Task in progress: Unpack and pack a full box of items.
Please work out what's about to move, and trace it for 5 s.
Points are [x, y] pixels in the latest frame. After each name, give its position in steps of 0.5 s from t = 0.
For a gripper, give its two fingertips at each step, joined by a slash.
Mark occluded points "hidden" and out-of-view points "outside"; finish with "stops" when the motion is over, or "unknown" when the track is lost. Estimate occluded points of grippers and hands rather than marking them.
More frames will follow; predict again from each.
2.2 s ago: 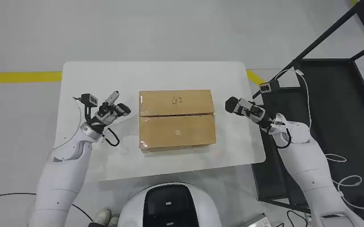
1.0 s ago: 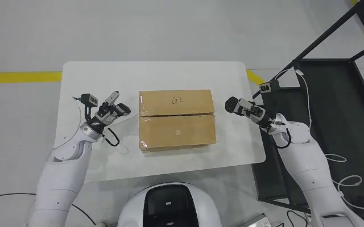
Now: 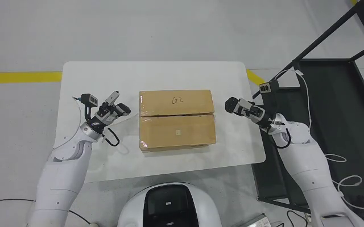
brown cardboard box: [177, 120] [177, 120] [177, 120] [177, 120] [177, 120] [176, 121] [174, 125] [173, 131] [173, 133] [175, 128] [176, 129]
robot's right gripper: [241, 101]/[225, 102] [228, 115]/[223, 115] [226, 117]/[222, 117] [220, 120]/[217, 120] [215, 120]/[212, 120] [212, 120]/[205, 121] [208, 144]/[200, 139] [201, 174]/[191, 162] [194, 186]/[192, 171] [190, 169]/[197, 157] [191, 173]/[197, 158]

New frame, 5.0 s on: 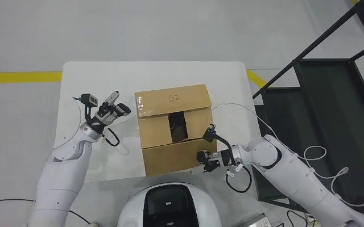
brown cardboard box: [176, 129] [177, 131] [178, 132] [177, 126] [176, 121] [177, 128] [177, 122] stops
robot's left gripper: [129, 105]/[116, 92] [139, 116]/[122, 102] [146, 114]/[135, 99] [144, 91]/[126, 75] [147, 70]/[136, 50] [138, 78]/[144, 62] [128, 69]/[132, 57] [120, 98]/[114, 93] [120, 109]/[111, 107] [114, 99]/[113, 102] [116, 100]/[115, 104]
robot's right gripper: [191, 173]/[197, 158] [216, 156]/[200, 143] [219, 148]/[202, 140] [218, 145]/[202, 139] [220, 141]/[205, 136] [214, 144]/[202, 140] [208, 144]/[198, 138] [179, 129]/[187, 127] [173, 128]/[182, 127] [166, 132]/[178, 133] [150, 139]/[161, 135]

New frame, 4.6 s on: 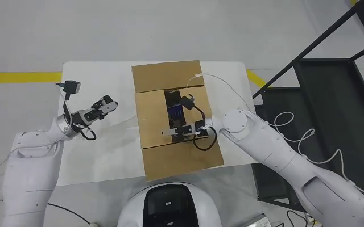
robot's left gripper: [116, 100]/[116, 105] [114, 98]/[110, 102] [107, 97]/[89, 102] [110, 103]/[103, 96] [112, 107]/[116, 99] [123, 109]/[134, 102] [123, 91]/[132, 88] [161, 88]/[177, 86] [173, 92]/[191, 89] [176, 98]/[194, 93] [183, 101]/[198, 92]
robot's right gripper: [162, 133]/[176, 134] [147, 142]/[156, 136] [116, 166]/[128, 152] [124, 148]/[133, 137] [165, 133]/[164, 124] [187, 134]/[183, 125] [192, 134]/[187, 126] [206, 132]/[199, 127] [205, 133]/[199, 129] [201, 136]/[197, 131] [200, 146]/[195, 139]

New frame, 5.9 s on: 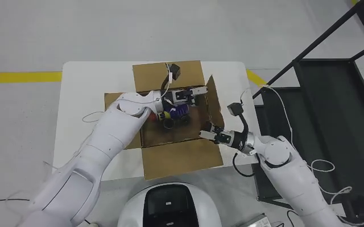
robot's left gripper: [201, 98]/[206, 89] [177, 101]/[182, 100] [133, 101]/[131, 102] [119, 106]/[120, 96] [130, 108]/[133, 95] [104, 98]/[98, 90] [100, 102]/[91, 96] stops
robot's right gripper: [201, 135]/[200, 127] [228, 116]/[222, 113] [223, 110]/[225, 110] [212, 113]/[220, 114] [205, 113]/[214, 114] [205, 104]/[222, 95] [176, 133]/[189, 109] [176, 133]/[189, 109] [174, 136]/[178, 106] stops

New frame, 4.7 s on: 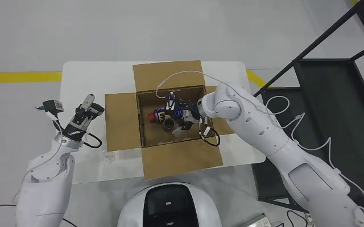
robot's right gripper: [174, 136]/[178, 106] [174, 136]/[178, 106] [174, 136]/[178, 106] [167, 139]/[170, 109] [169, 141]/[168, 111] [169, 142]/[167, 113] [167, 140]/[166, 118] [166, 138]/[165, 119] [166, 130]/[165, 122] [171, 136]/[170, 125] [174, 145]/[172, 117]

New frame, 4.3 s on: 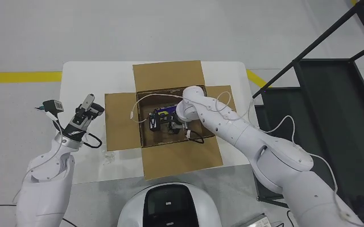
cylindrical metal sleeve: [169, 124] [169, 124] [169, 124] [168, 124] [168, 125] [167, 125] [167, 125] hidden hidden hidden [246, 127]
robot's right gripper: [169, 133]/[169, 125] [173, 143]/[171, 118] [174, 143]/[172, 121] [170, 133]/[169, 124] [165, 133]/[164, 123] [165, 133]/[164, 123] [165, 133]/[164, 123] [165, 132]/[164, 121] [182, 126]/[182, 115] [217, 127]/[219, 115] [247, 132]/[250, 122]

